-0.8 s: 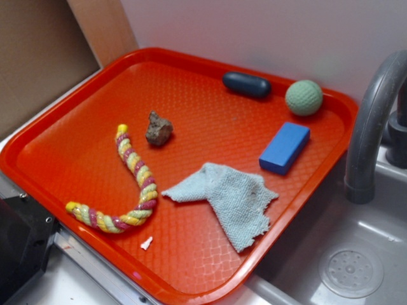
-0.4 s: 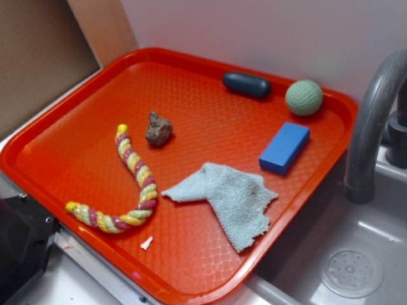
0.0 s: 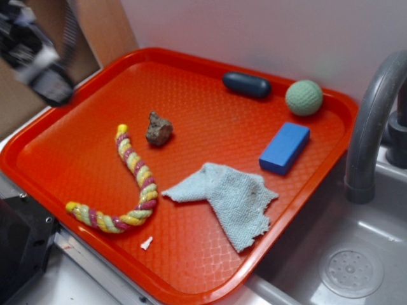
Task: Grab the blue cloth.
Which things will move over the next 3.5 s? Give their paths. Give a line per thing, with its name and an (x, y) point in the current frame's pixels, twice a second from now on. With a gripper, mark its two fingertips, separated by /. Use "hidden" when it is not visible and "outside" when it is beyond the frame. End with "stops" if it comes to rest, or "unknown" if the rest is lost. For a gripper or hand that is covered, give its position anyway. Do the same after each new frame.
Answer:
light blue cloth: (230, 200) (230, 200) (230, 200) (230, 200) (231, 200) (232, 198) (202, 186) (143, 98)
black robot gripper: (65, 102)/(71, 6) (103, 183)/(120, 110) (102, 187)/(124, 112) (167, 206)/(188, 139) (215, 225)/(236, 164) (236, 236)/(255, 181) (210, 214)/(220, 189) (160, 111)/(163, 100)

